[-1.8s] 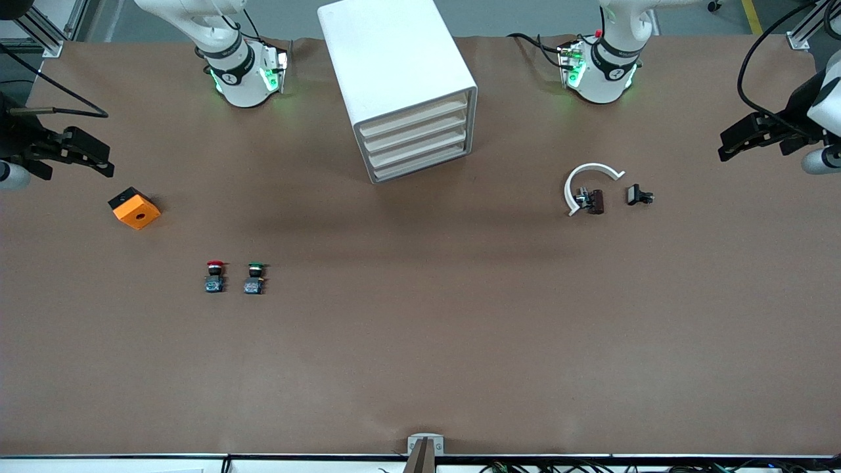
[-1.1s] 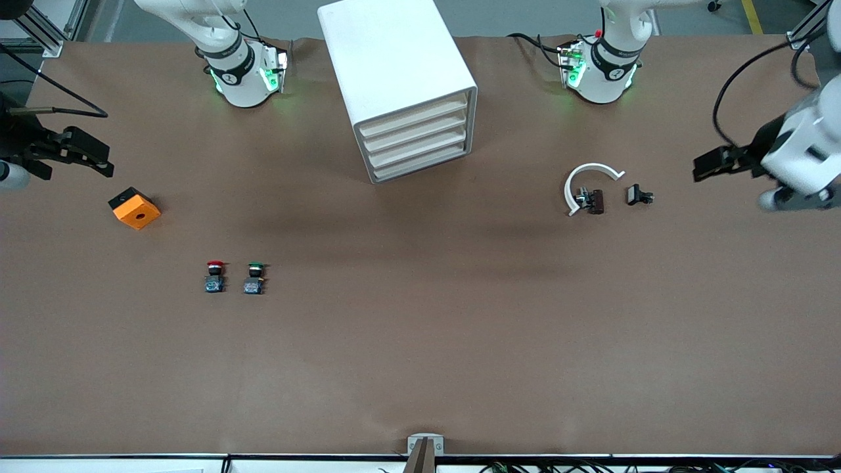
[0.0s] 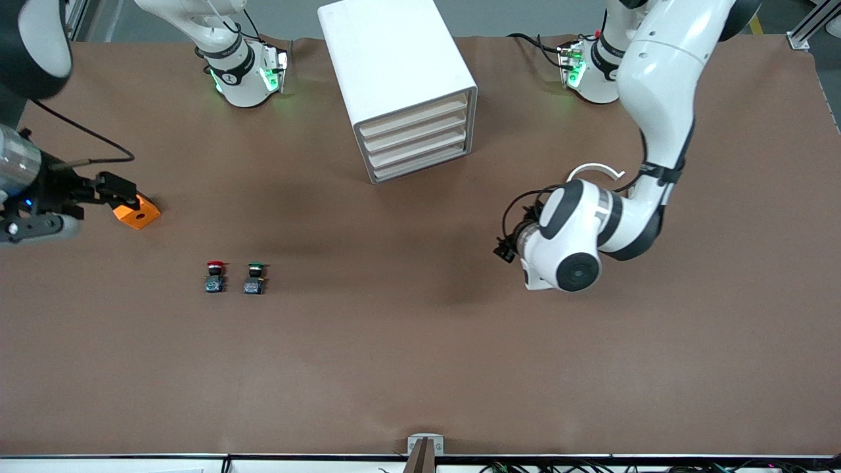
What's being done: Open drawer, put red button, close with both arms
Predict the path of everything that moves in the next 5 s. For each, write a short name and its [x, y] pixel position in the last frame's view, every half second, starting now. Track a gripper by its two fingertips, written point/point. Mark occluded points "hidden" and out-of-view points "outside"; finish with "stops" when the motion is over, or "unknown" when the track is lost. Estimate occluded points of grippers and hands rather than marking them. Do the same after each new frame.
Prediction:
red push button: [214, 276] [214, 276] [214, 276] [214, 276] [214, 276] [214, 276] [215, 272] [258, 240] [328, 192] [390, 155] [419, 166]
white cabinet drawer: [402, 83] [402, 83] [402, 83] [402, 83] [402, 83] [409, 102] [423, 133] [429, 148] stops
robot's left gripper: [500, 238]/[524, 210] [461, 205]/[467, 173] [447, 175]/[445, 147] [431, 154]/[429, 133] [426, 142]/[425, 123] [425, 132]/[425, 129] [446, 170]/[447, 167] [458, 200]/[460, 186] [485, 243]/[489, 210] [543, 277]/[557, 238] [561, 284]/[585, 250]
robot's right gripper: [84, 213]/[136, 205] [129, 255]/[173, 244] [167, 271]/[205, 264] [190, 279]/[225, 273] [197, 280]/[231, 274] [206, 282]/[226, 278] [209, 285]/[224, 282] [216, 243]/[234, 242] [298, 182]/[315, 188] [383, 151]/[395, 164] [420, 162]/[427, 176]

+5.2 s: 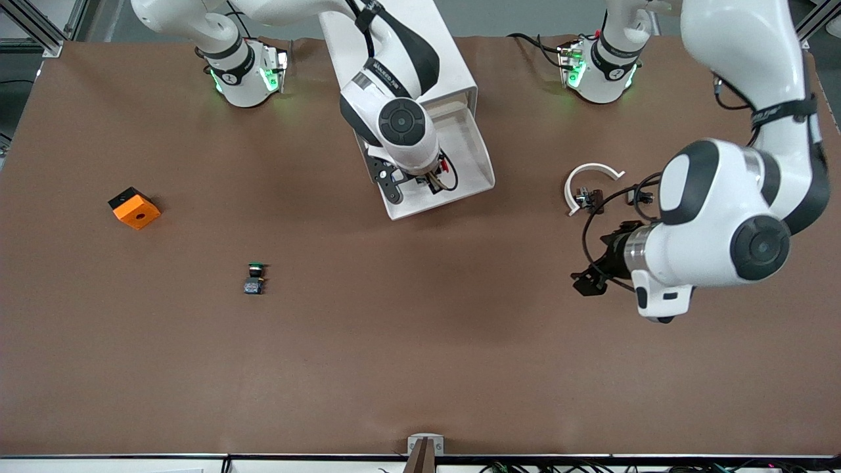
white cabinet drawer: [428, 154] [428, 154] [428, 154] [428, 154] [428, 153] [425, 148] [413, 114] [403, 86] stops
robot's left gripper: [574, 278]/[601, 243] [605, 267]/[647, 247] [596, 265]/[639, 252] [530, 261]/[570, 256] [473, 237]/[511, 233] [428, 208]/[464, 202] [408, 176]/[442, 169] [396, 152]/[429, 145] [423, 189]/[457, 175] [525, 257]/[559, 236] [617, 272]/[656, 255]
robot's right gripper: [423, 166]/[431, 179] [419, 165]/[431, 186] [390, 153]/[408, 190] [264, 134]/[300, 165] [162, 152]/[205, 157] [104, 178]/[151, 174] [76, 177]/[128, 173] [54, 174]/[109, 171] [45, 172]/[101, 169] stops

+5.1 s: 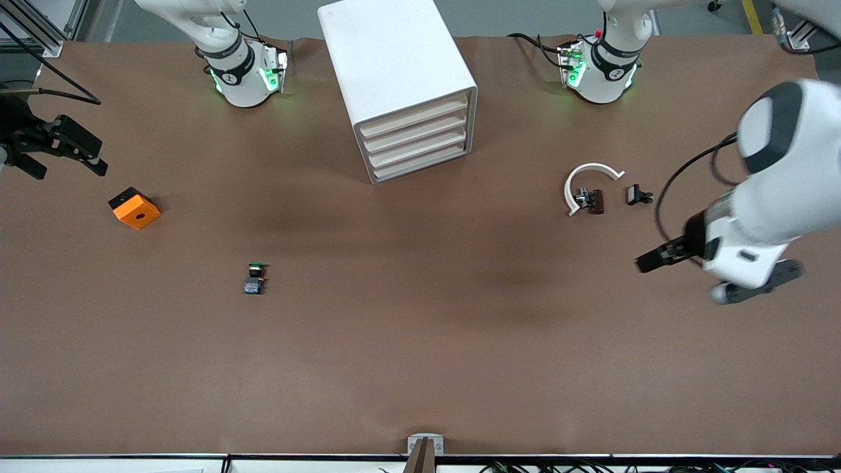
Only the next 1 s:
robot's left gripper: [645, 266]/[686, 249] [718, 210]/[770, 198] [707, 144]/[764, 135]

